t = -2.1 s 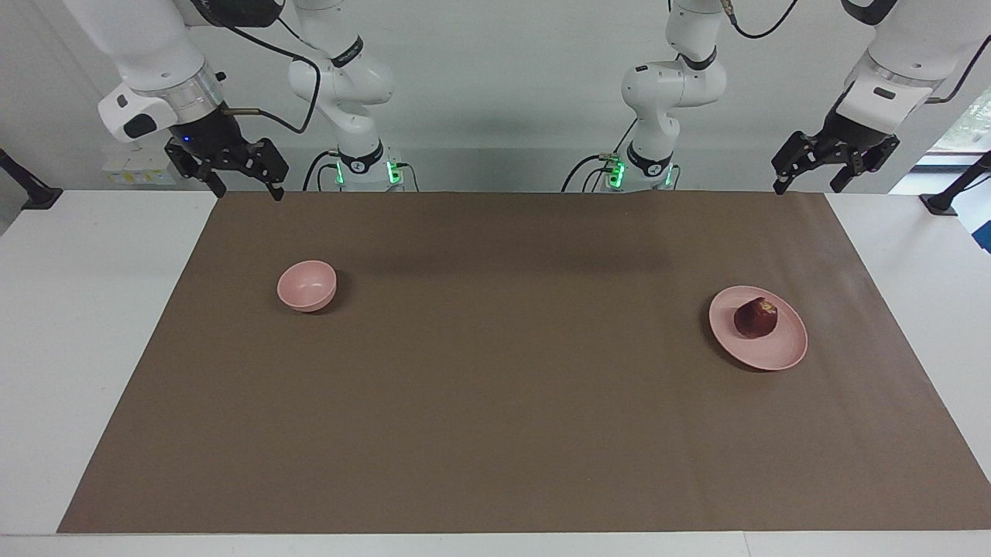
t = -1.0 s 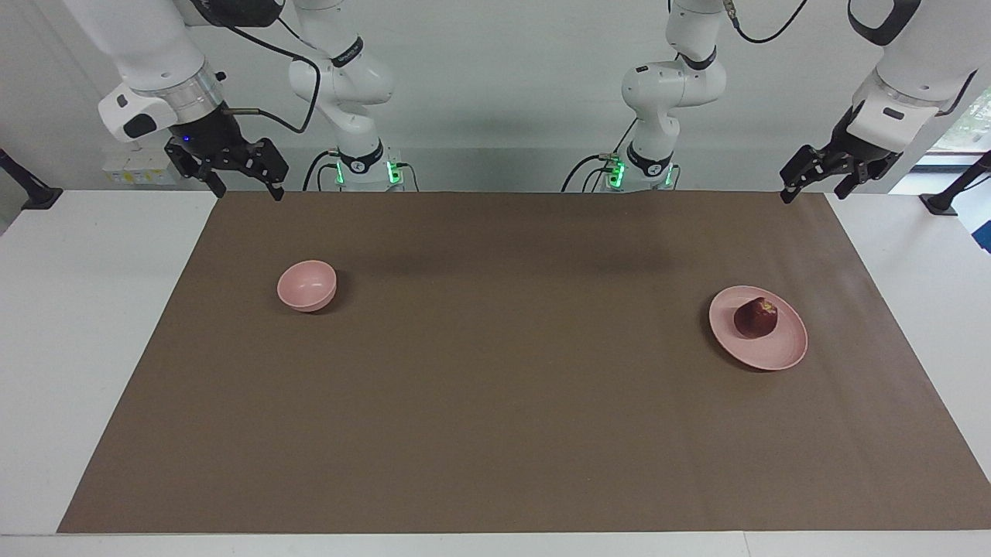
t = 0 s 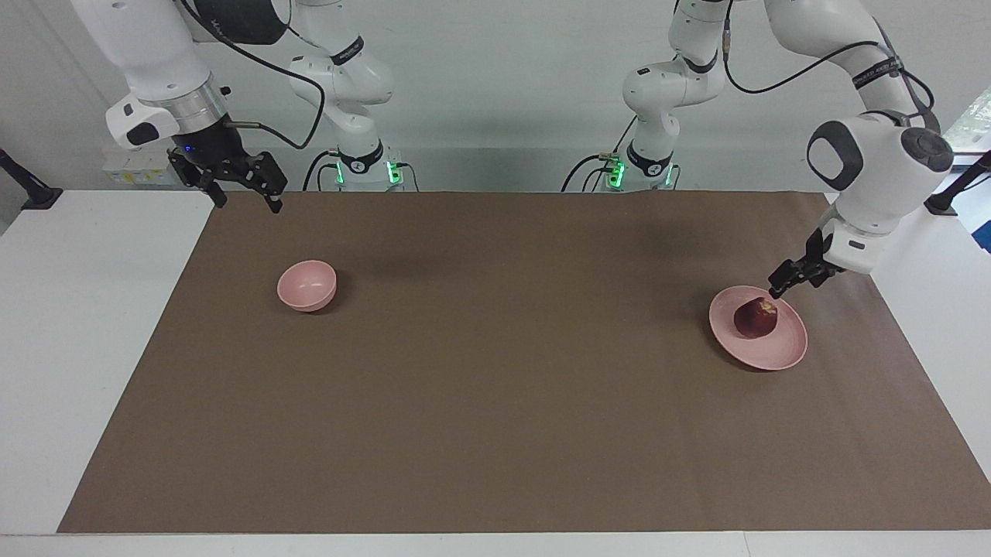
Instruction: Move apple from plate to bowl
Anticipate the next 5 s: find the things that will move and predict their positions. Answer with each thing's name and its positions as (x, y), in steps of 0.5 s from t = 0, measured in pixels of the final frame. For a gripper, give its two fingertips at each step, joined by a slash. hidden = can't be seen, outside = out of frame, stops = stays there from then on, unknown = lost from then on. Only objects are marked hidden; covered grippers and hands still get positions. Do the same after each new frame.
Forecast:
dark red apple: (756, 317) (757, 317) (757, 317) (755, 317) (745, 315) (723, 299) (685, 273) (633, 254) (582, 247) (563, 245) (562, 244)
robot's left gripper: (775, 296)/(813, 285) (750, 321)/(783, 308) (741, 324)/(773, 312) (739, 326)/(762, 317) (737, 323)/(753, 315) (721, 304)/(723, 301) (691, 262)/(692, 267) (634, 241)/(636, 251) (565, 240)/(571, 252) (556, 235)/(563, 248) (556, 236)/(563, 249)
robot's right gripper: (225, 204)/(276, 208) (235, 206)/(286, 210) (236, 204)/(287, 209) (245, 209)/(297, 212) (297, 219)/(345, 216) (384, 229)/(425, 227) (460, 234)/(490, 247) (505, 224)/(520, 254) (528, 216)/(533, 254) (543, 221)/(548, 260) (552, 234)/(556, 265)

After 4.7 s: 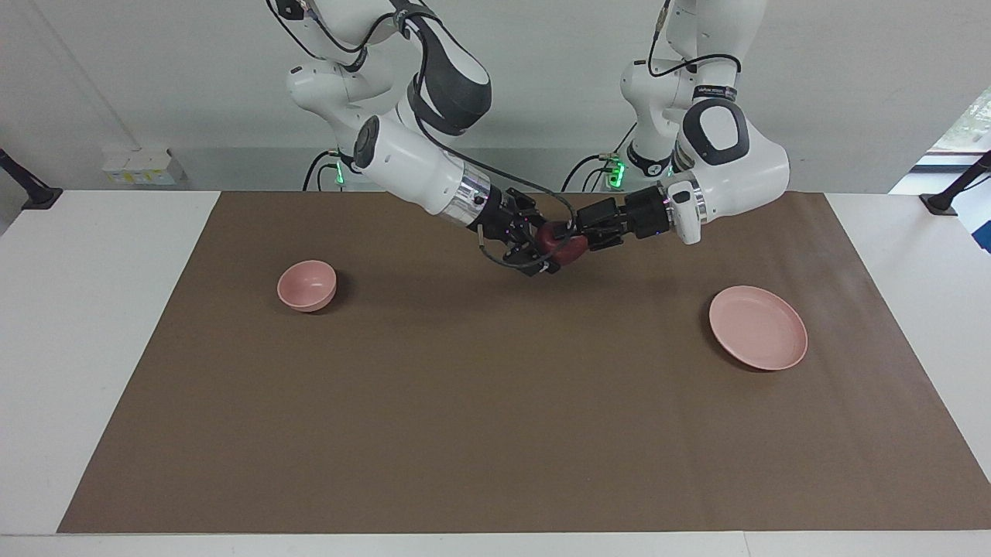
dark red apple: (562, 244) (562, 244) (553, 251) (472, 267) (385, 276) (316, 272) (302, 273) (308, 282) stops
robot's left gripper: (556, 235)/(562, 248) (556, 237)/(563, 249) (566, 222)/(573, 239) (607, 221)/(629, 232) (651, 234)/(691, 234) (731, 229)/(778, 229) (759, 207)/(812, 209) (760, 197)/(813, 197) stops
robot's right gripper: (550, 229)/(555, 267) (552, 234)/(556, 265) (542, 243)/(546, 271) (483, 267)/(491, 293) (360, 275)/(375, 295) (295, 272)/(320, 286) (282, 274)/(306, 286) (288, 280)/(314, 293) (251, 269)/(292, 280) (234, 256)/(286, 257) (247, 230)/(305, 223)

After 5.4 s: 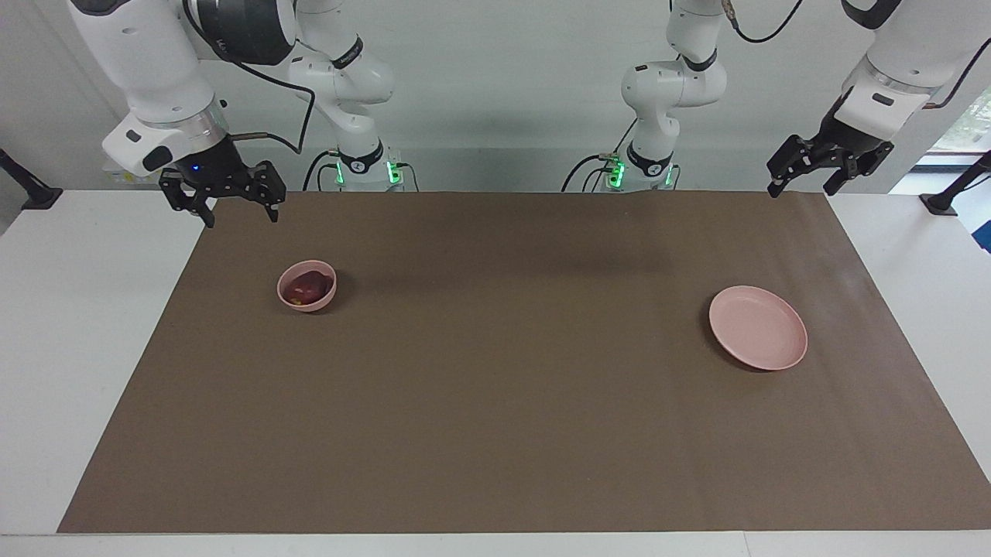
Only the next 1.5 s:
robot's right gripper: (214, 223)/(273, 218) (210, 209)/(267, 204) (210, 197)/(267, 195) (210, 197)/(268, 195)

